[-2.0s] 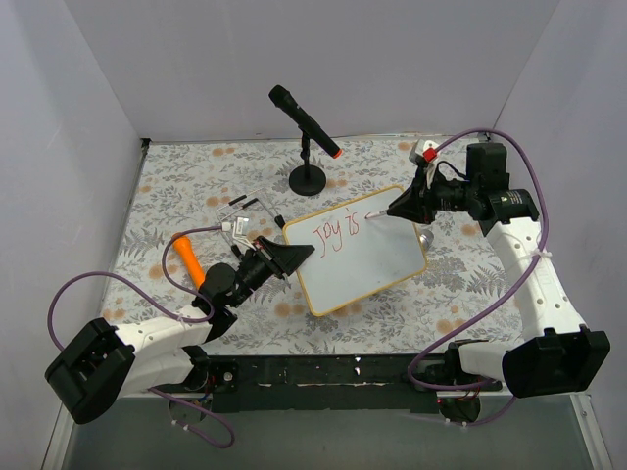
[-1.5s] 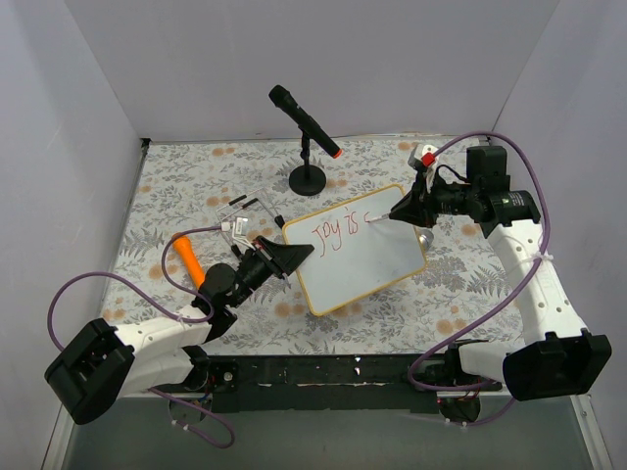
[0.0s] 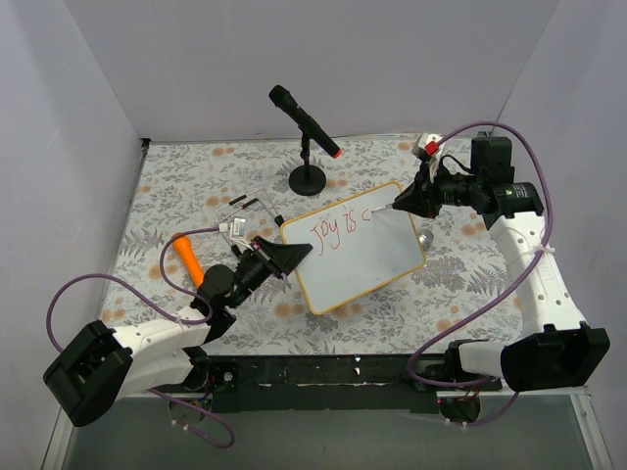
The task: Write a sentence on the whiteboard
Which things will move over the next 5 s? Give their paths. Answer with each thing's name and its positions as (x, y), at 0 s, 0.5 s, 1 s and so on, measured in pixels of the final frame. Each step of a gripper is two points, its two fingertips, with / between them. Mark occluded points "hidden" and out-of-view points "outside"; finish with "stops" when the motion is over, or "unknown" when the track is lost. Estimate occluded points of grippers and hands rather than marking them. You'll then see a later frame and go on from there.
robot's right gripper: (393, 202)/(394, 200) (396, 199)/(397, 197) (397, 207)/(398, 206) (391, 204)/(392, 202) (400, 196)/(401, 194) (402, 194)/(403, 193) (401, 204)/(402, 202) (401, 204)/(402, 202) (400, 197)/(401, 195) (403, 194)/(404, 192) (405, 204)/(406, 203)

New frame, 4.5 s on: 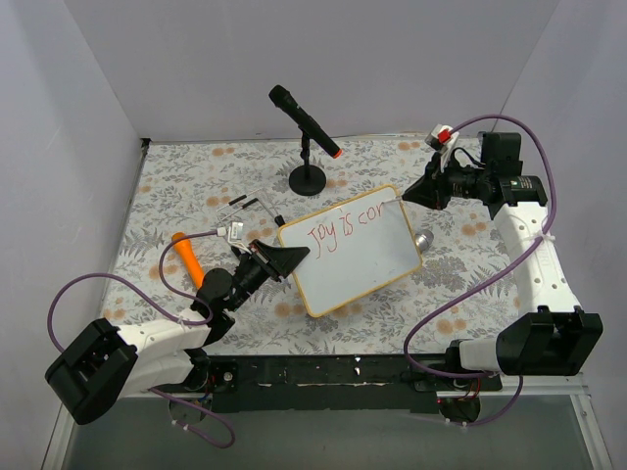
white marker with red tip: (405, 197) (405, 198) (406, 199) (405, 207) (405, 212) (407, 209) (415, 203) (418, 199) (412, 203) stops
robot's right gripper: (403, 194)/(404, 192) (405, 204)/(406, 203) (408, 190)/(409, 188) (403, 205)/(404, 203) (403, 209)/(404, 207) (406, 206)/(406, 204) (414, 200)/(415, 198) (416, 196)/(418, 194) (409, 200)/(410, 198) stops

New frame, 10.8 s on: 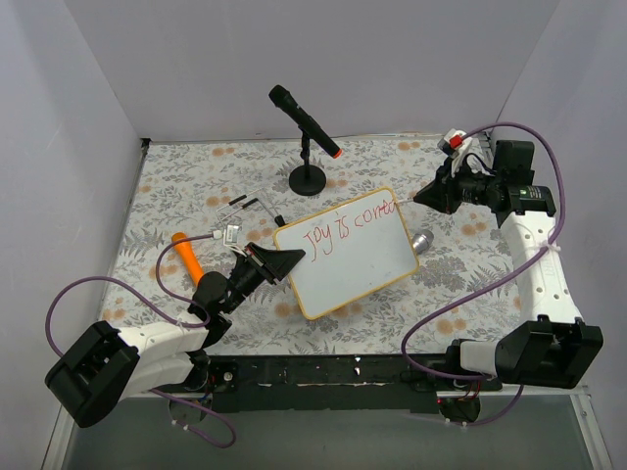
yellow-framed whiteboard: (346, 254) (346, 254) (346, 254) (346, 254) (346, 256) (352, 234) (353, 220) (350, 222) (345, 226) (341, 230) (340, 232)
white marker with red tip: (417, 199) (417, 202) (417, 206) (414, 205) (411, 201) (399, 210) (395, 209) (384, 221) (376, 231) (374, 234) (384, 226)
robot's left gripper: (304, 250)/(304, 250) (304, 250)/(305, 250) (304, 250)/(305, 250) (303, 251)/(304, 251) (303, 251)/(304, 251) (309, 231)/(310, 231) (312, 219)/(313, 219) (307, 227)/(308, 227) (304, 229)/(304, 229) (301, 231)/(302, 231) (299, 234)/(300, 234)
robot's right gripper: (415, 196)/(416, 194) (414, 194)/(415, 193) (414, 197)/(415, 196) (415, 207)/(416, 206) (409, 198)/(409, 196) (397, 208)/(398, 206) (393, 207)/(394, 205) (374, 227)/(374, 225) (367, 238)/(367, 236) (370, 236)/(370, 234) (383, 225)/(383, 223)

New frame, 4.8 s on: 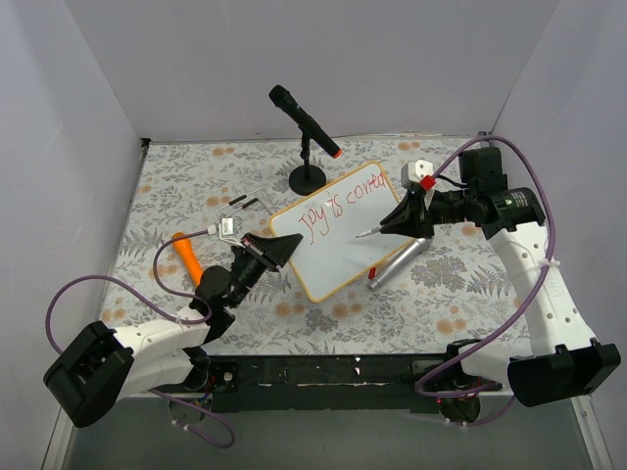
yellow-framed whiteboard: (340, 232) (340, 233) (341, 233) (345, 233) (349, 233) (350, 226) (351, 218) stops
white marker with red tip: (382, 227) (388, 225) (399, 208) (385, 223) (371, 239) (359, 235) (348, 232) (345, 226) (344, 229) (344, 234) (346, 225)
robot's left gripper: (300, 234)/(301, 233) (298, 235)/(299, 235) (298, 236)/(299, 235) (305, 235)/(305, 235) (306, 234)/(306, 234) (305, 230)/(306, 230) (308, 220)/(308, 219) stops
robot's right gripper: (379, 227)/(379, 225) (385, 224)/(385, 221) (394, 206)/(395, 204) (376, 218)/(376, 216) (367, 238)/(367, 236) (359, 240)/(359, 238) (342, 233)/(342, 230) (342, 225)/(342, 223) (338, 227)/(339, 224) (340, 236)/(340, 234) (342, 224)/(342, 221)

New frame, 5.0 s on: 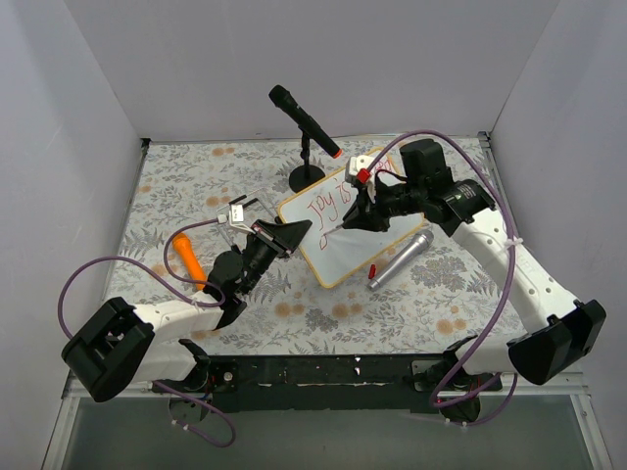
white marker with red tip: (346, 224) (348, 228) (352, 245) (349, 237) (355, 229) stops
robot's right gripper: (342, 223)/(342, 221) (343, 228)/(344, 226) (348, 244)/(348, 242) (341, 244)/(341, 242) (351, 227)/(351, 224) stops

